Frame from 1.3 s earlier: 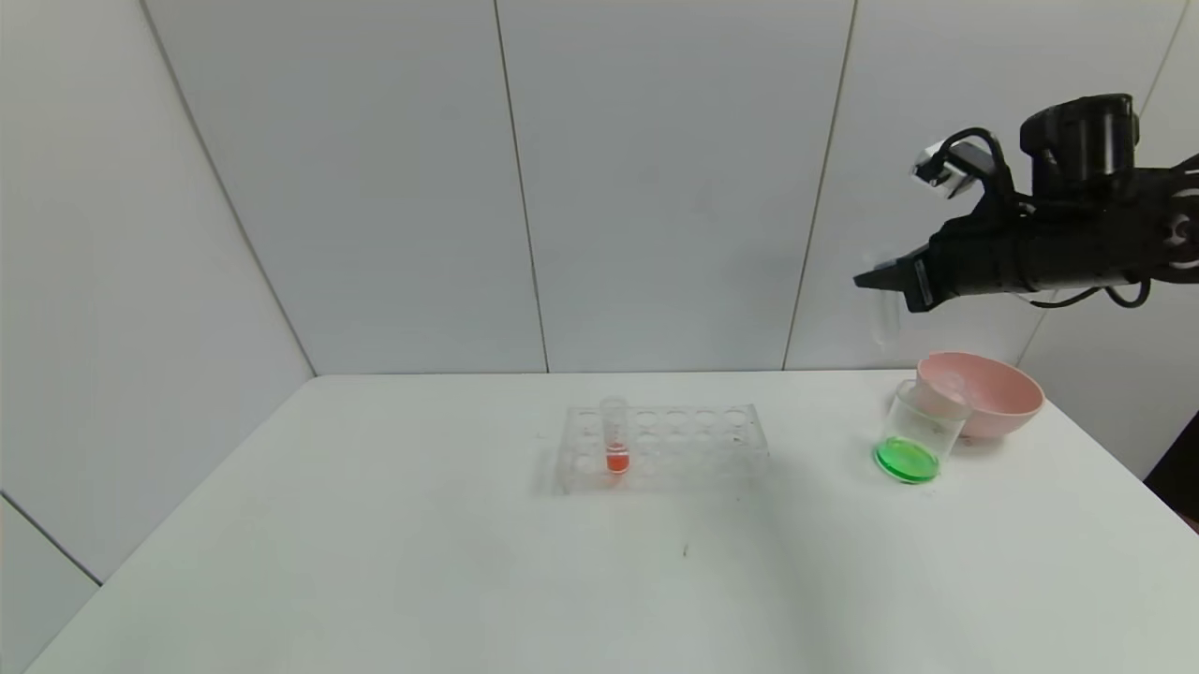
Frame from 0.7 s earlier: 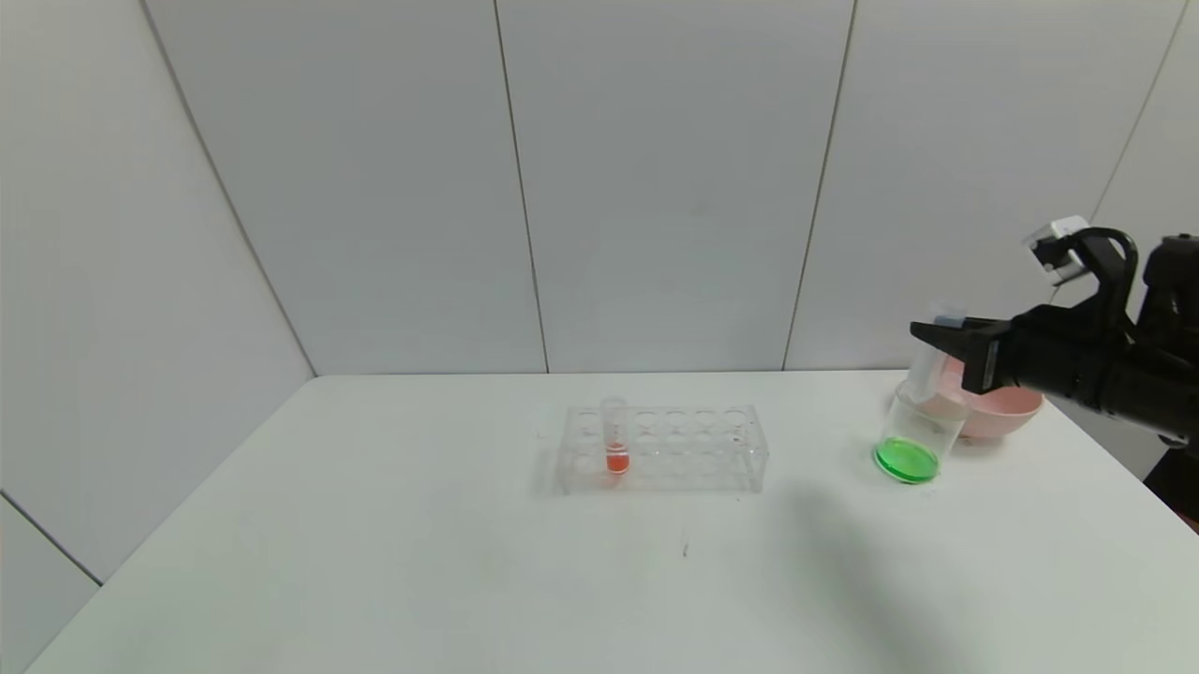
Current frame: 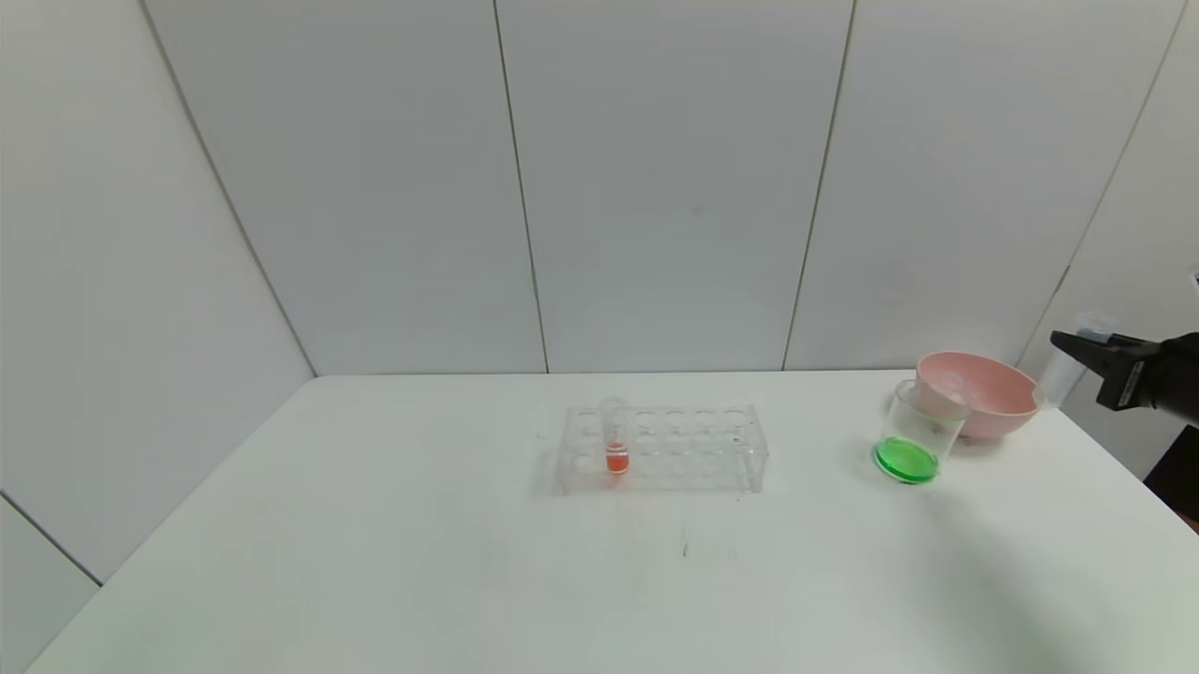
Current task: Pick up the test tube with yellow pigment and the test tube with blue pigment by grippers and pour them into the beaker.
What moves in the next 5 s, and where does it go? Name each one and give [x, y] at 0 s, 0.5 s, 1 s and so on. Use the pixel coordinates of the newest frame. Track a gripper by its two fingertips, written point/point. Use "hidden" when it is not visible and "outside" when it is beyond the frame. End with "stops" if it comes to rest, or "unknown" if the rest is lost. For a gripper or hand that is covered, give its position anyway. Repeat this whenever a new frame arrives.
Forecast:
clear empty test tube: [1068, 363] [1029, 348] [994, 367] hidden hidden hidden [970, 395] stops
robot's right gripper: [1061, 336]/[1081, 333] [1022, 321]/[1040, 319] [988, 339]/[1012, 336] [956, 335]/[1005, 330] [877, 304]/[939, 304] [872, 299]/[948, 298] [1024, 301]/[1123, 298] outside outside stops

